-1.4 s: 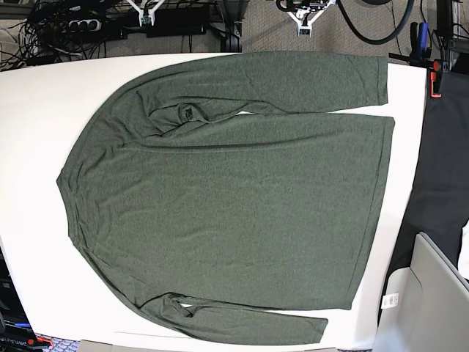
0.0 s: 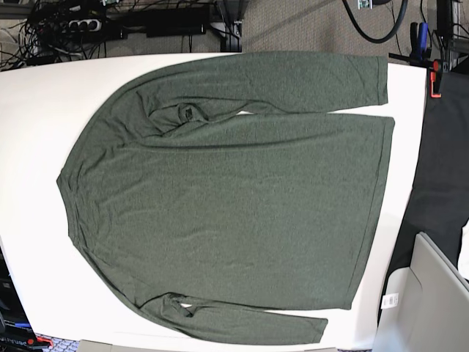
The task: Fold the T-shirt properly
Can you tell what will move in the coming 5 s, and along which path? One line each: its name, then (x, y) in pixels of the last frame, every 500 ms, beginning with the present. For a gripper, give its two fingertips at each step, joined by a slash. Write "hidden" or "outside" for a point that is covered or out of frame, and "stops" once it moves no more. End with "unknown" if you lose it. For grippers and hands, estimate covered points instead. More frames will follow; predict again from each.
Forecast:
robot's left gripper: outside (382, 23)/(381, 23) (385, 57)/(384, 57) (384, 80)/(381, 81) (396, 97)/(386, 103) (391, 80)/(381, 89) (386, 72)/(377, 82) (394, 80)/(383, 89) (394, 75)/(385, 84) (372, 76)/(362, 84) (364, 77)/(363, 78)
robot's right gripper: outside (85, 8)/(84, 8) (77, 25)/(76, 25) (77, 36)/(76, 36) (76, 42)/(75, 42) (76, 44)/(75, 44) (76, 47)/(75, 47) stops

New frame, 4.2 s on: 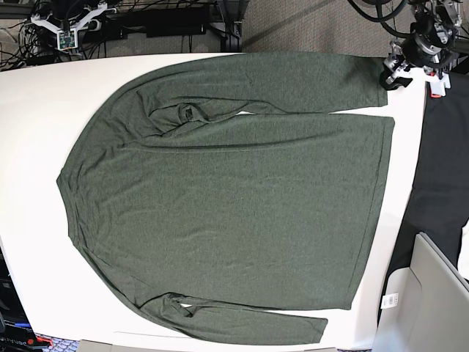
robot's left gripper: (390, 74)/(381, 84) (371, 76)/(360, 84) (364, 78)/(363, 78) (365, 81)/(364, 82) (366, 85)/(365, 85) (366, 85)/(365, 85) (366, 85)/(365, 86) (366, 83)/(365, 84) (366, 81)/(365, 81) (375, 77)/(374, 77) (374, 76)/(373, 77)
robot's right gripper: (76, 47)/(75, 47) (76, 47)/(75, 47) (76, 55)/(75, 55) (98, 71)/(89, 72) (121, 88)/(110, 88) (116, 89)/(109, 86) (117, 103)/(111, 99) (127, 102)/(126, 101) (109, 90)/(107, 90) (95, 90)/(93, 90) (107, 105)/(98, 99)

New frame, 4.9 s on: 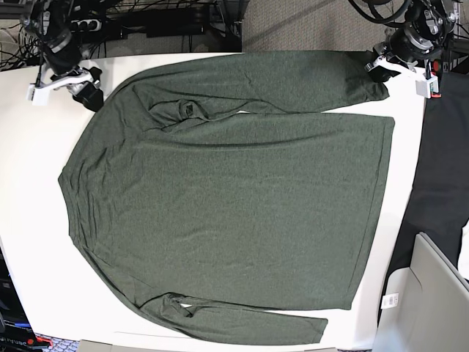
robot's left gripper: (374, 77)/(373, 77) (374, 76)/(373, 77) (374, 76)/(373, 77) (376, 79)/(375, 79) (376, 77)/(375, 78) (376, 77)/(375, 78) (376, 77)/(375, 78) (376, 78)/(375, 78) (390, 71)/(389, 72) (397, 79)/(396, 80) (398, 88)/(397, 88)
robot's right gripper: (106, 106)/(96, 100) (118, 106)/(110, 98) (120, 100)/(119, 99) (93, 90)/(92, 90) (108, 92)/(98, 84) (127, 104)/(119, 95) (128, 104)/(126, 102) (116, 97)/(116, 96) (107, 75)/(106, 74) (105, 83)/(104, 82) (129, 88)/(118, 77)

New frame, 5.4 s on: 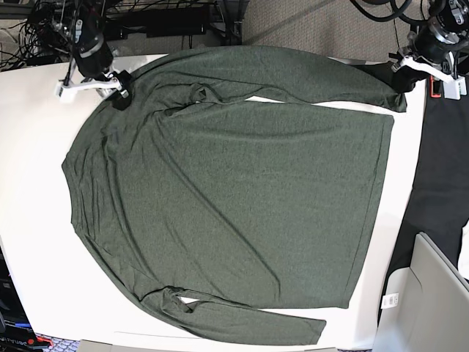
dark green long-sleeved T-shirt: (231, 186) (230, 184) (230, 183) (228, 187) (224, 201) (221, 208) stops
robot's left gripper: (398, 88)/(397, 88) (397, 87)/(396, 88) (397, 87)/(396, 88) (396, 84)/(395, 84) (398, 140)/(397, 141) (379, 142)/(378, 143) (369, 129)/(365, 133) (373, 104)/(368, 110) (372, 99)/(366, 106) (355, 114)/(349, 121) (349, 114)/(349, 115)
robot's right gripper: (133, 102)/(122, 90) (142, 98)/(141, 97) (132, 86)/(132, 85) (118, 81)/(118, 80) (105, 120)/(105, 120) (107, 135)/(107, 134) (108, 134)/(107, 133) (106, 130)/(105, 130) (106, 131)/(105, 130) (106, 131)/(106, 130) (109, 126)/(108, 125)

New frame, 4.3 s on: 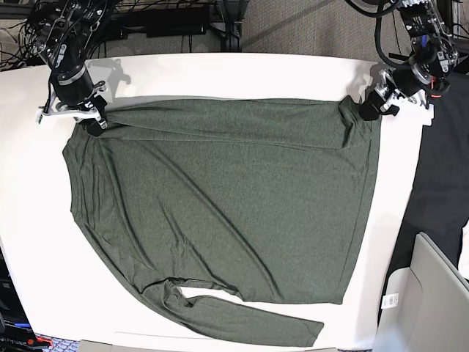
dark green long-sleeved T-shirt: (221, 208) (221, 208) (221, 207) (221, 207) (221, 207) (221, 207) (222, 192) (223, 173) (223, 173) (222, 187) (221, 201)
robot's left gripper: (368, 109)/(362, 117) (350, 116)/(347, 119) (349, 110)/(349, 111) (349, 110)/(349, 111) (349, 110)/(349, 111) (349, 110)/(349, 111) (350, 102)/(349, 103) (367, 87)/(367, 87) (371, 82)/(370, 83) (373, 127)/(372, 128) (365, 146)/(365, 147)
robot's right gripper: (106, 131)/(105, 130) (109, 130)/(108, 129) (112, 120)/(106, 113) (116, 109)/(108, 99) (97, 108)/(92, 97) (101, 131)/(97, 119) (102, 112)/(101, 111) (88, 90)/(87, 88) (77, 87)/(77, 86) (69, 123)/(69, 122) (81, 131)/(81, 130)

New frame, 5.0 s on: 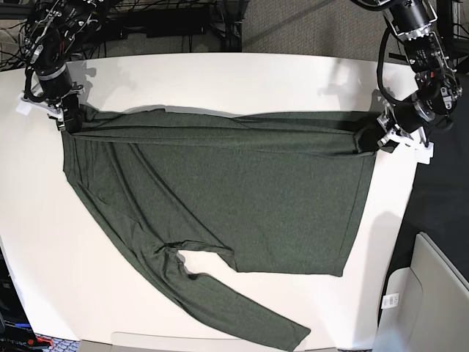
robot's left gripper: (365, 146)/(365, 147) (359, 150)/(358, 152) (370, 139)/(364, 145) (370, 117)/(364, 121) (380, 116)/(374, 121) (370, 115)/(364, 120) (362, 105)/(355, 113) (360, 114)/(354, 122) (353, 123)/(349, 128) (349, 121)/(349, 122) (350, 118)/(349, 119)
robot's right gripper: (81, 131)/(81, 130) (77, 134)/(77, 132) (81, 134)/(80, 126) (84, 129)/(84, 121) (82, 120)/(82, 112) (87, 111)/(87, 103) (88, 110)/(88, 102) (88, 109)/(88, 102) (76, 100)/(76, 92) (78, 109)/(79, 102) (80, 108)/(80, 107)

